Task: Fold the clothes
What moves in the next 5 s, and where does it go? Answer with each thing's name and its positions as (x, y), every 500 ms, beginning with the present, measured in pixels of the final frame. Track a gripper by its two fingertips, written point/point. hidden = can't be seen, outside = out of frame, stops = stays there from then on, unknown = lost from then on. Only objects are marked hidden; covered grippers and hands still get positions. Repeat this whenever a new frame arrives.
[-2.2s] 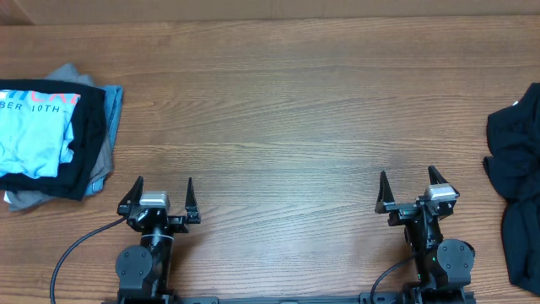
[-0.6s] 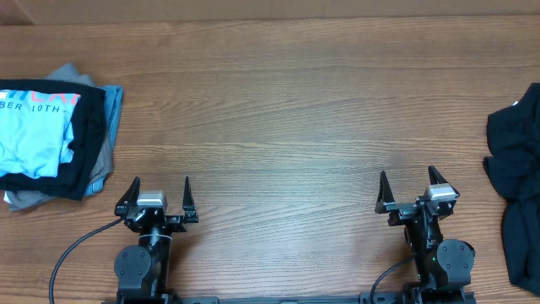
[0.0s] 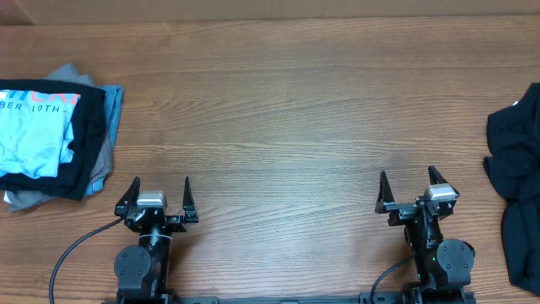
robot's right gripper: (384, 170)/(429, 167) (384, 170)/(429, 167) (384, 170)/(429, 167) (384, 170)/(429, 167) (384, 170)/(429, 167) (381, 171)/(425, 166) (398, 184)/(448, 170) (443, 166)/(505, 166) (425, 106)/(480, 111) (479, 98)/(520, 114) (507, 127)/(531, 145)

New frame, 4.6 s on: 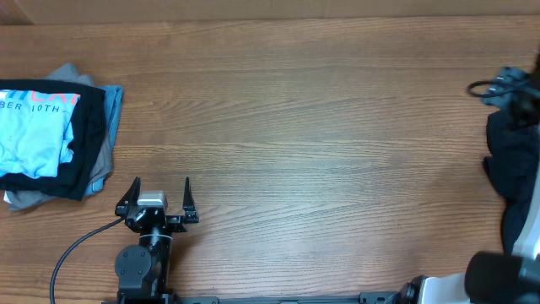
black t-shirt: (521, 176) (521, 176) (521, 176) (521, 176) (521, 176) (520, 174) (510, 170) (476, 162) (393, 153) (336, 159) (318, 164)
robot's right gripper: (500, 105)/(536, 125) (502, 130)/(526, 149) (502, 143)/(523, 163) (487, 156)/(506, 176) (491, 159)/(500, 168) (488, 165)/(488, 165) (504, 102)/(504, 103) (401, 79)/(401, 79) (263, 99)/(264, 99) (195, 143)/(195, 143) (170, 159)/(203, 145)

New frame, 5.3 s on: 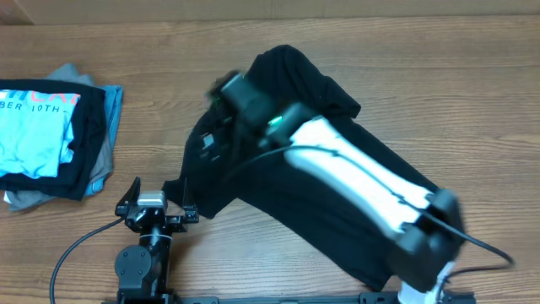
black t-shirt: (307, 167) (307, 167) (307, 167) (307, 167) (307, 167) (307, 167) (307, 167) (307, 167) (308, 165) (310, 157) (313, 154)
robot's right gripper: (219, 136)/(254, 129) (356, 106)/(398, 120) (376, 91)/(395, 102) (347, 94)/(363, 105) (330, 96)/(345, 107) (331, 98)/(344, 109) (333, 100)/(340, 105) (337, 102)/(337, 102) (348, 71)/(349, 71) (380, 9)/(380, 9) outside

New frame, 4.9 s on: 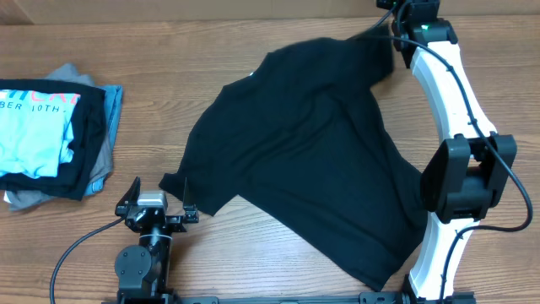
robot's right gripper: outside (397, 58)/(438, 70) (424, 123)/(461, 140) (411, 161)/(446, 176) (423, 162)/(463, 184) (413, 184)/(433, 194) (407, 181)/(422, 188) (405, 183)/(421, 190) (399, 186)/(416, 193) (395, 190)/(412, 196) (392, 188)/(416, 197)

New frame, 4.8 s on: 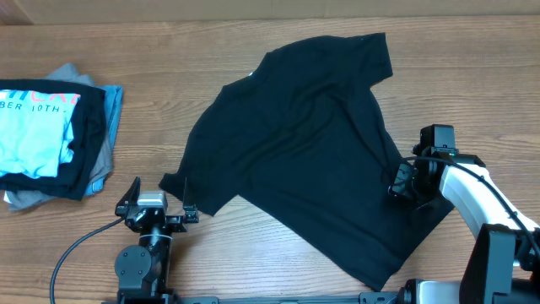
black t-shirt: (313, 154) (313, 154) (314, 154) (314, 154) (319, 153) (323, 153) stops
robot's left gripper: (138, 180)/(184, 177) (138, 180)/(184, 177) (138, 180)/(184, 177) (138, 180)/(184, 177) (138, 180)/(184, 177) (138, 180)/(184, 177) (138, 180)/(184, 177) (138, 180)/(184, 177) (162, 174)/(205, 181) (150, 154)/(199, 164) (197, 61)/(245, 66)
robot's right gripper: (394, 188)/(414, 196) (398, 192)/(411, 197) (403, 194)/(407, 195) (426, 162)/(426, 162) (452, 153)/(452, 153) (454, 135)/(484, 150) (456, 123)/(495, 145) (467, 109)/(507, 133) stops

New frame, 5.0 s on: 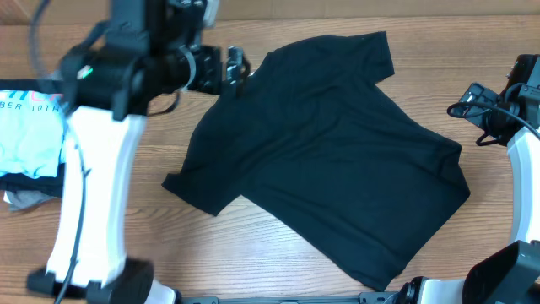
black t-shirt: (324, 153) (324, 153) (324, 153) (324, 153) (311, 154) (293, 155) stops
robot's left gripper: (197, 61)/(245, 66) (234, 91)/(238, 91) (222, 119)/(222, 119) (210, 119)/(210, 119) (188, 135)/(188, 135) (160, 155)/(160, 155) (189, 89)/(189, 89) (235, 97)/(240, 98) (212, 97)/(255, 104) stops
robot's right gripper: (466, 109)/(507, 133) (466, 109)/(507, 133) (466, 109)/(507, 133) (466, 109)/(507, 133) (466, 109)/(507, 133) (466, 109)/(507, 133) (466, 109)/(507, 133) (466, 109)/(507, 133) (466, 109)/(507, 133) (456, 108)/(494, 130) (413, 128)/(434, 132)

